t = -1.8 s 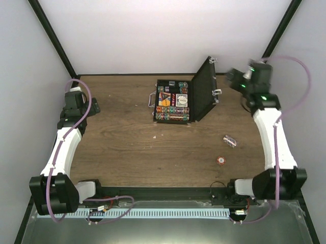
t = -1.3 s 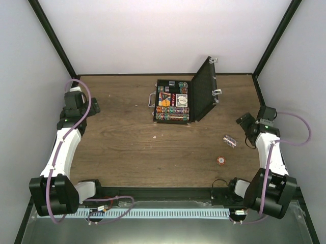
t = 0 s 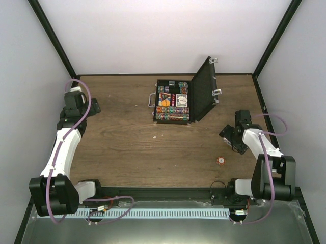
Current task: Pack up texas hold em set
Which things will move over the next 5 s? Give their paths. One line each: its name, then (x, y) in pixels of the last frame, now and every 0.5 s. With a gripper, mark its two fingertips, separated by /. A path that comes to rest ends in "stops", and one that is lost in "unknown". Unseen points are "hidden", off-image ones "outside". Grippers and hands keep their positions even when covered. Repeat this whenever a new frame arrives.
purple poker chip stack: (230, 141) hidden hidden hidden (215, 74) hidden hidden hidden hidden hidden hidden
robot's right gripper: (224, 135)/(238, 148) (222, 137)/(236, 147) (223, 139)/(236, 146) (229, 126)/(242, 133) (208, 75)/(223, 78) (162, 81)/(174, 80) (160, 91)/(171, 89) (163, 89)/(175, 87) (168, 88)/(179, 87) (169, 88)/(180, 87) (173, 88)/(184, 86)

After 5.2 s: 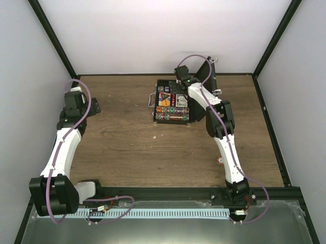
robot's left gripper: (76, 106)/(95, 101) (76, 106)/(95, 101) (76, 106)/(95, 101) (76, 106)/(95, 101) (76, 106)/(95, 101) (76, 106)/(95, 101) (76, 106)/(95, 101) (77, 106)/(95, 102) (77, 106)/(95, 102) (76, 107)/(95, 102) (82, 97)/(100, 92)
robot's right gripper: (173, 88)/(185, 86) (173, 88)/(184, 87) (173, 89)/(184, 87) (172, 89)/(185, 87) (170, 86)/(185, 82) (170, 87)/(185, 82) (169, 90)/(185, 86) (171, 89)/(186, 85) (172, 89)/(187, 85) (166, 79)/(181, 73) (183, 67)/(202, 65)

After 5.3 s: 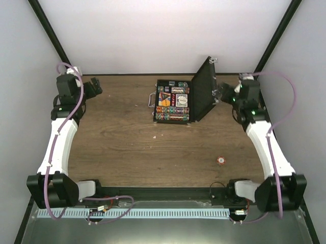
orange poker chip stack: (221, 161) (221, 161) (221, 161) (221, 161) (220, 161) (216, 159) (191, 147) (170, 134) (165, 120) stops
robot's left gripper: (80, 85)/(98, 80) (76, 93)/(95, 88) (75, 93)/(94, 88) (77, 92)/(97, 88) (77, 93)/(97, 89) (78, 93)/(97, 89) (81, 93)/(100, 89) (132, 103)/(145, 105) (157, 116)/(166, 119) (166, 118)/(173, 121) (164, 119)/(171, 122)
robot's right gripper: (218, 85)/(235, 93) (226, 118)/(239, 132) (215, 143)/(228, 157) (213, 152)/(226, 163) (212, 157)/(222, 165) (211, 158)/(218, 163) (194, 148)/(201, 150) (164, 135)/(170, 132) (161, 125)/(167, 120) (162, 126)/(168, 121) (164, 126)/(169, 121)

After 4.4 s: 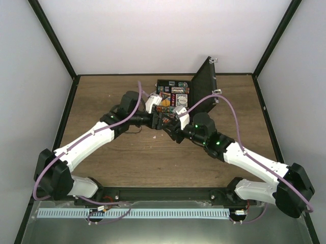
orange poker chip stack: (166, 120) (166, 121) (166, 122) (164, 122) (160, 120) (153, 110) (154, 111) (153, 112) (152, 112) hidden hidden
robot's left gripper: (166, 118)/(173, 121) (164, 119)/(171, 122) (165, 121)/(171, 124) (168, 123)/(170, 124) (157, 118)/(159, 118) (151, 108)/(152, 109) (152, 109)/(153, 110) (152, 110)/(153, 111) (148, 108)/(152, 111) (133, 98)/(143, 103) (94, 81)/(114, 81)
robot's right gripper: (162, 126)/(167, 121) (164, 126)/(169, 121) (164, 127)/(170, 123) (163, 128)/(173, 120) (171, 114)/(183, 107) (162, 114)/(165, 111) (154, 116)/(154, 113) (153, 113)/(153, 112) (153, 112)/(152, 111) (162, 107)/(164, 107) (178, 94)/(181, 94)

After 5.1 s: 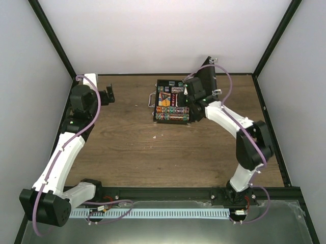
orange poker chip stack: hidden hidden hidden hidden hidden hidden hidden (175, 75) (178, 88) (175, 94) (174, 98)
robot's left gripper: (90, 85)/(111, 84) (84, 89)/(105, 87) (84, 90)/(104, 88) (84, 90)/(105, 88) (84, 90)/(105, 88) (84, 90)/(105, 88) (84, 90)/(105, 88) (107, 93)/(124, 92) (135, 107)/(146, 105) (142, 111)/(150, 110) (154, 118)/(160, 117)
robot's right gripper: (179, 96)/(183, 96) (172, 91)/(176, 91) (171, 87)/(174, 87) (171, 86)/(174, 86) (169, 87)/(172, 87) (170, 87)/(173, 87) (170, 87)/(173, 87) (174, 81)/(178, 81) (178, 89)/(182, 88) (175, 92)/(178, 91) (173, 97)/(176, 97)

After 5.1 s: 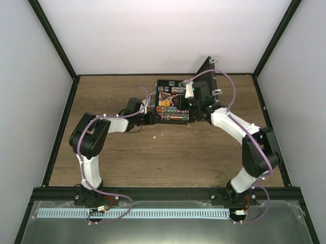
orange poker chip stack: (174, 100) (182, 100) hidden hidden hidden hidden hidden hidden hidden hidden hidden
black poker case: (185, 96) (193, 96) stops
robot's left gripper: (155, 118)/(161, 117) (171, 129)/(178, 130) (133, 107)/(147, 107) (100, 99)/(119, 99) (100, 102)/(118, 103) stops
robot's right gripper: (173, 99)/(176, 99) (182, 97)/(186, 97) (174, 93)/(178, 92) (174, 91)/(177, 89) (174, 92)/(176, 91) (172, 93)/(174, 91) (172, 94)/(175, 93) (172, 95)/(176, 93) (171, 94)/(178, 91) (174, 91)/(176, 90) (175, 93)/(177, 93)

